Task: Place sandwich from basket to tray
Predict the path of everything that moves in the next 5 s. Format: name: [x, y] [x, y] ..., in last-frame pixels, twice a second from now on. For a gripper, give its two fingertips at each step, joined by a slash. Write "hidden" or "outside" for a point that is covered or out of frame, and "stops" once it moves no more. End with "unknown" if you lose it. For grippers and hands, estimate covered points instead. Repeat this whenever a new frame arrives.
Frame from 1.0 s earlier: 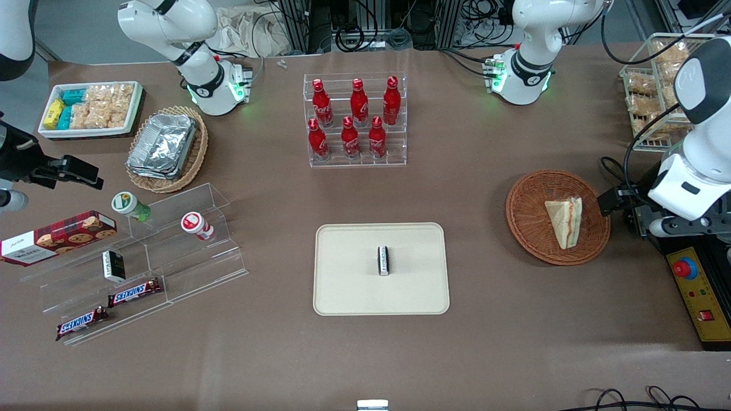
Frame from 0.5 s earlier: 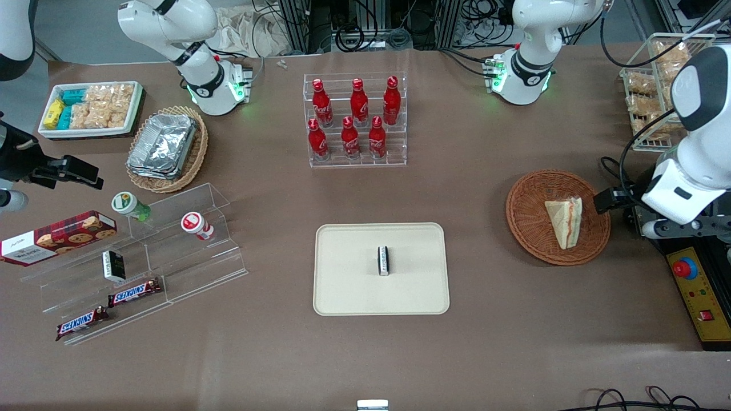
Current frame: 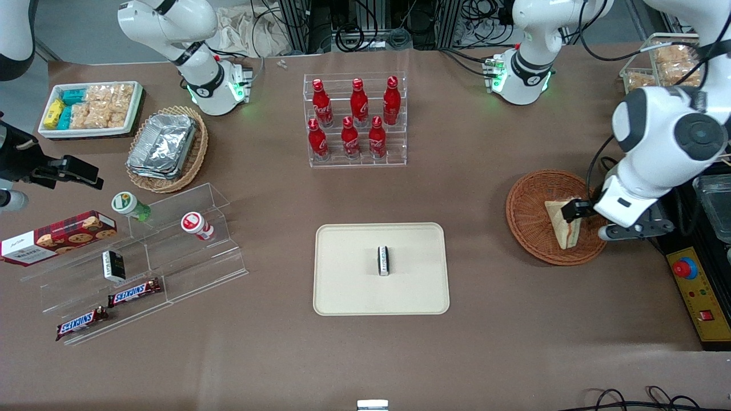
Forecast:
wrapped triangular sandwich: [564, 220] [564, 220] [564, 220] [564, 220] [572, 216] [579, 207] [513, 225] hidden [432, 269] hidden [432, 269]
gripper: [568, 220]/[604, 216] [558, 217]/[589, 211] [555, 218]/[583, 211] [557, 219]/[570, 216] [567, 210]/[574, 209] [580, 196]/[589, 195] [494, 227]/[503, 226] [439, 257]/[446, 256] [428, 264]/[436, 263] [417, 269]/[446, 267] [469, 251]/[507, 238]

